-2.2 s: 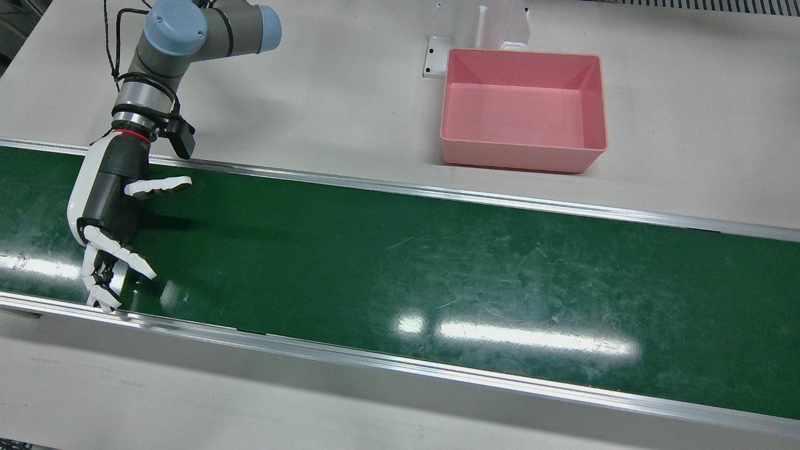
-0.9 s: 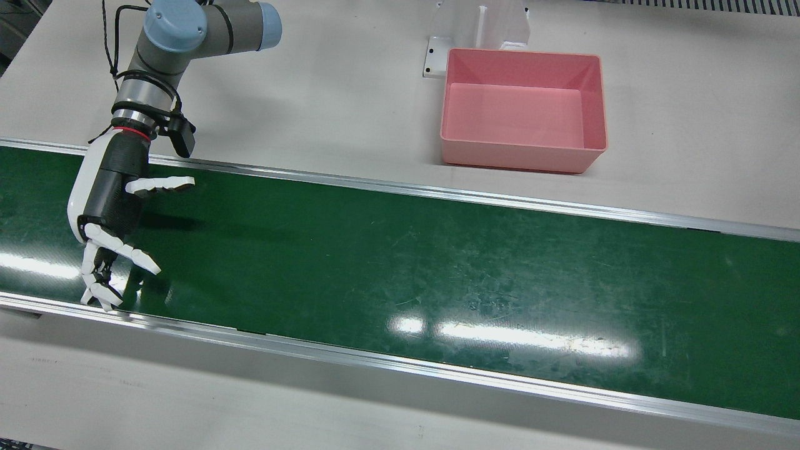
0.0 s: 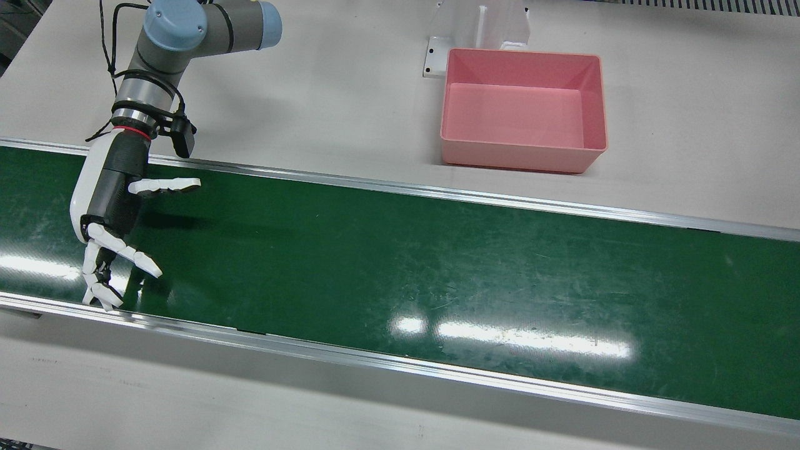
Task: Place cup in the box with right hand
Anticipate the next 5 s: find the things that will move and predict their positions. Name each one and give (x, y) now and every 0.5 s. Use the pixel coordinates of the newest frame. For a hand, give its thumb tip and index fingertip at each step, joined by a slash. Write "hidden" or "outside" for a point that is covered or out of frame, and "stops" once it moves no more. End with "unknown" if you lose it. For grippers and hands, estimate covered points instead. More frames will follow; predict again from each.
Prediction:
blue plastic cup: hidden (799, 337) (779, 331) (754, 322) (728, 313) (674, 304) (610, 295) (550, 286) (500, 279) (450, 272) (405, 266)
five-fingered robot hand: (199, 183)/(160, 275) (197, 184)/(159, 273) (197, 187)/(160, 272) (197, 191)/(162, 272) (197, 194)/(163, 271) (193, 195)/(157, 275) (188, 195)/(147, 279) (185, 195)/(142, 283) (192, 194)/(148, 283) stops

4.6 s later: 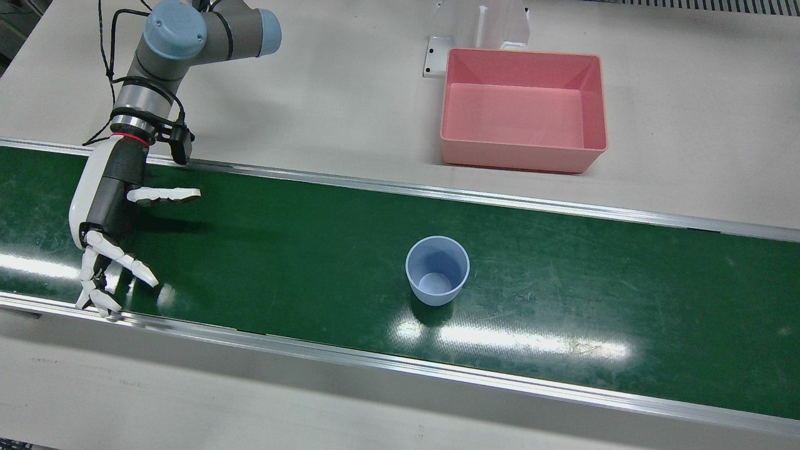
blue plastic cup: (438, 270) (394, 264) (347, 258) (291, 251) (246, 244) (209, 239) (188, 236) (167, 233) (174, 209) (264, 118) (354, 27)
five-fingered robot hand: (200, 193)/(156, 284) (195, 193)/(153, 282) (193, 194)/(153, 280) (197, 195)/(157, 281) (199, 196)/(160, 280) (198, 197)/(160, 279) (197, 202)/(157, 278) (195, 207)/(154, 278) (210, 187)/(176, 252) (277, 95)/(276, 151) (344, 3)/(375, 50)

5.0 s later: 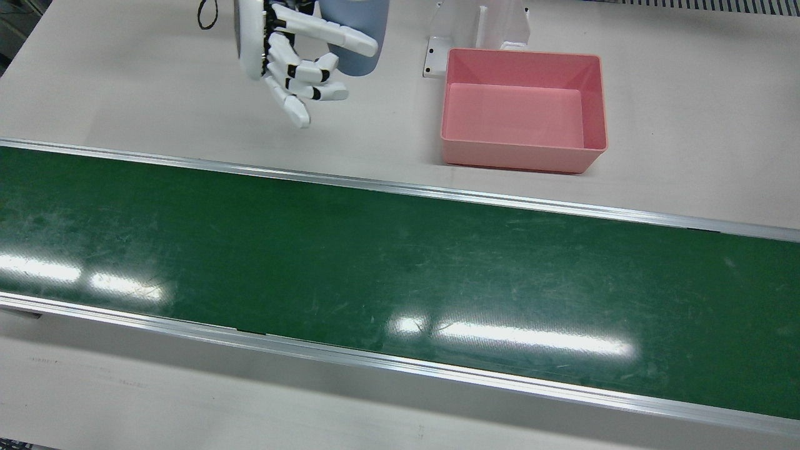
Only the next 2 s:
blue plastic cup: (354, 27) (416, 41) (479, 54) (509, 68) (506, 81)
five-fingered robot hand: (344, 3)/(375, 50) (416, 13)/(436, 67) (488, 22)/(497, 85) (522, 20)/(529, 92) (517, 6)/(532, 89)

